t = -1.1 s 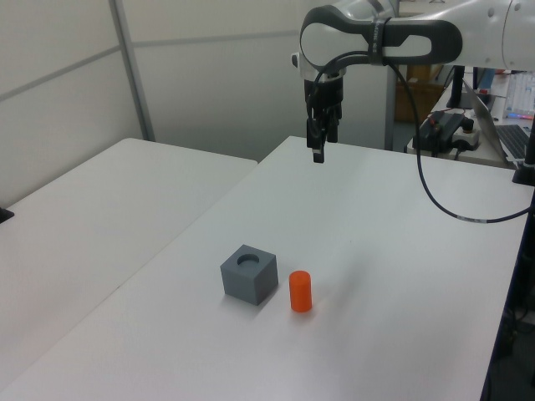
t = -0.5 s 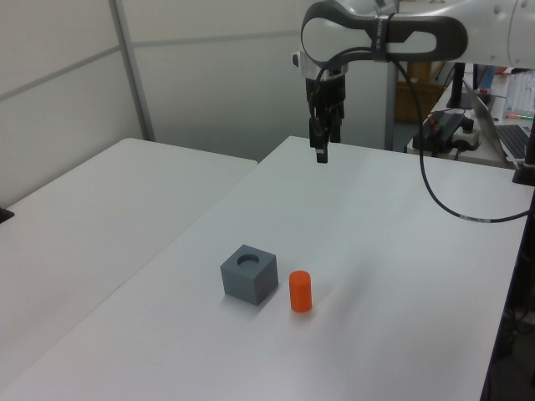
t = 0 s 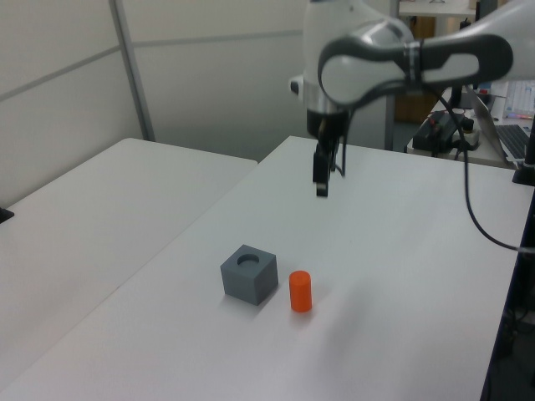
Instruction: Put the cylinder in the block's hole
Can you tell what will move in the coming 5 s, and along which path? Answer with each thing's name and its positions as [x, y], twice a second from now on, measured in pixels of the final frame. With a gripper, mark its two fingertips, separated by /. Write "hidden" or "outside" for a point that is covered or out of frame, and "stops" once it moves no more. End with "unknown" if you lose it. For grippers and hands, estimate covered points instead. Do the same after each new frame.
orange cylinder: [300, 292] [300, 292] [300, 293] [294, 289] [273, 262] [252, 238] [243, 243] [237, 247] stops
gripper: [330, 172]/[322, 195] [315, 234]/[312, 262] [305, 260]/[304, 288] [301, 281]/[301, 296] [275, 242]/[272, 256] [259, 228]/[253, 241] [250, 228]/[244, 240] [246, 231]/[239, 245] [294, 175]/[282, 196] [319, 161]/[307, 182] [326, 162]/[313, 183]

